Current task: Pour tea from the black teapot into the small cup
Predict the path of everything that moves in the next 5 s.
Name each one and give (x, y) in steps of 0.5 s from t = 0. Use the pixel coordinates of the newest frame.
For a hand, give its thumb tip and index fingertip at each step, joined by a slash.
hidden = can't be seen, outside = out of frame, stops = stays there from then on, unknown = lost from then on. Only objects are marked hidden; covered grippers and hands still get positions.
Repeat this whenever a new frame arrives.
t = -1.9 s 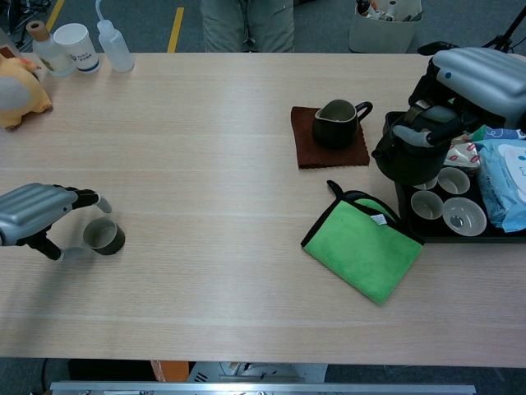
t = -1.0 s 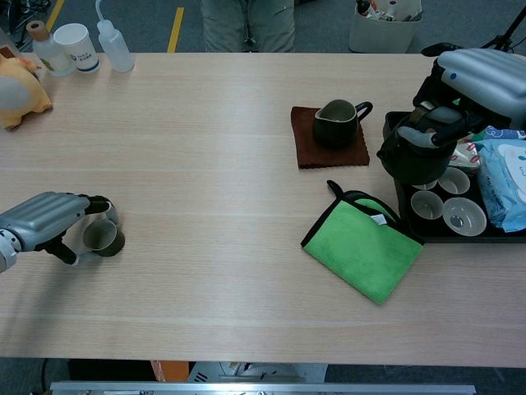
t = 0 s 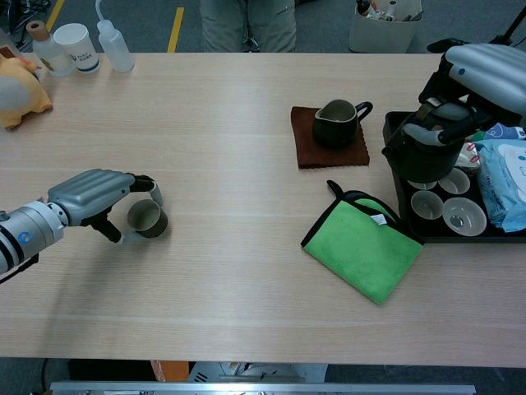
small dark cup: (147, 219) (191, 216) (211, 209) (222, 208) (226, 207) stops
black teapot: (422, 146) (431, 142) (436, 137) (441, 134) (443, 132) (429, 136) (395, 146) (349, 157) (302, 164) (275, 163) (261, 165)
left robot hand: (138, 236)/(160, 204) (182, 233)/(204, 202) (203, 224)/(224, 195) (215, 223)/(233, 193) (215, 220)/(237, 183) (169, 188)/(191, 141) (73, 161)/(89, 99) outside outside outside outside
right robot hand: (404, 128)/(432, 109) (414, 123)/(444, 105) (417, 118)/(448, 100) (424, 115)/(454, 97) (426, 113)/(457, 95) (409, 117)/(440, 99) (372, 129)/(399, 110) (323, 144)/(345, 125) (275, 152)/(292, 136) (244, 155)/(259, 138) (227, 165)/(237, 147)

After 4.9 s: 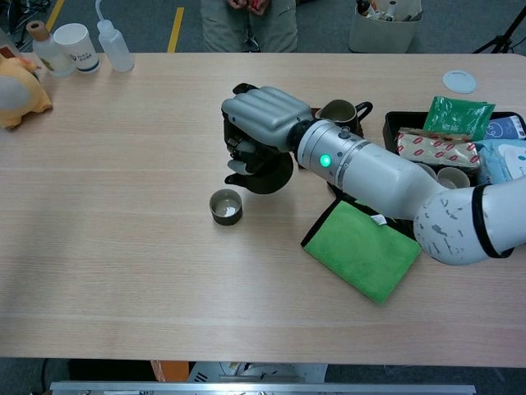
black teapot: (262, 165) (254, 165) (256, 161) (258, 159) (259, 158) (259, 164) (258, 170) (288, 173) (342, 199) (371, 225) (375, 238)
right robot hand: (228, 164)/(239, 146) (219, 170)/(228, 153) (222, 168)/(229, 151) (225, 167)/(232, 150) (226, 165)/(233, 149) (225, 168)/(234, 152) (228, 165)/(241, 148) (265, 159)/(284, 141) (324, 188)/(347, 171) (356, 219)/(379, 204) (360, 234)/(382, 221)
human hand on the left: (246, 2)/(242, 8) outside outside outside (244, 6)/(241, 13) (245, 6)/(241, 14) (234, 5)/(230, 12) (233, 6)/(230, 13) (235, 7)/(231, 15) (230, 6)/(226, 13) outside
human hand on the right: (252, 5)/(254, 14) outside outside outside (255, 6)/(249, 14) (253, 6)/(248, 14) (279, 3)/(284, 20) outside outside outside outside

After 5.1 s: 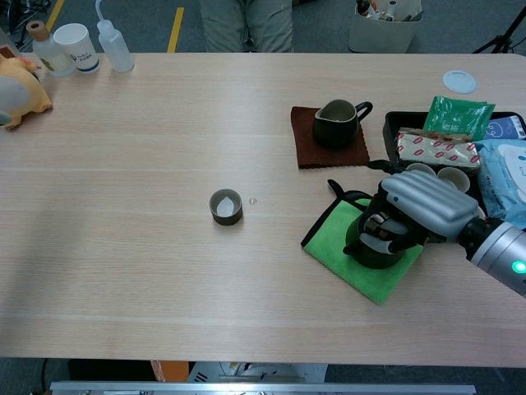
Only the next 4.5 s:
black teapot: (375, 239) (373, 240) (373, 240) (373, 240) (372, 238) (362, 233) stops
left robot hand: (0, 189)/(12, 119) (7, 194)/(21, 123) (10, 195)/(25, 123) (11, 195)/(25, 123) (9, 195)/(24, 124) (10, 197)/(25, 126) (9, 197)/(24, 127) (5, 194)/(20, 123) (0, 181)/(7, 109) outside
right robot hand: (360, 236)/(381, 224) (359, 237)/(375, 225) (362, 244)/(369, 233) (367, 251)/(371, 230) (366, 249)/(374, 226) (368, 246)/(385, 225) (371, 239)/(372, 216) (364, 234)/(339, 192) (394, 200)/(360, 140) (451, 165)/(428, 92)
human hand on the left: outside outside outside outside outside outside (240, 46)/(235, 56) (244, 38)/(239, 49) (250, 21)/(250, 31) (248, 25)/(249, 34)
human hand on the right: outside (246, 0)/(249, 5) (244, 2)/(247, 9) (243, 2)/(247, 9) (246, 4)/(248, 11) (244, 6)/(247, 13) (252, 2)/(256, 8) (249, 12)/(251, 22) (251, 17)/(253, 28) (251, 19)/(251, 30)

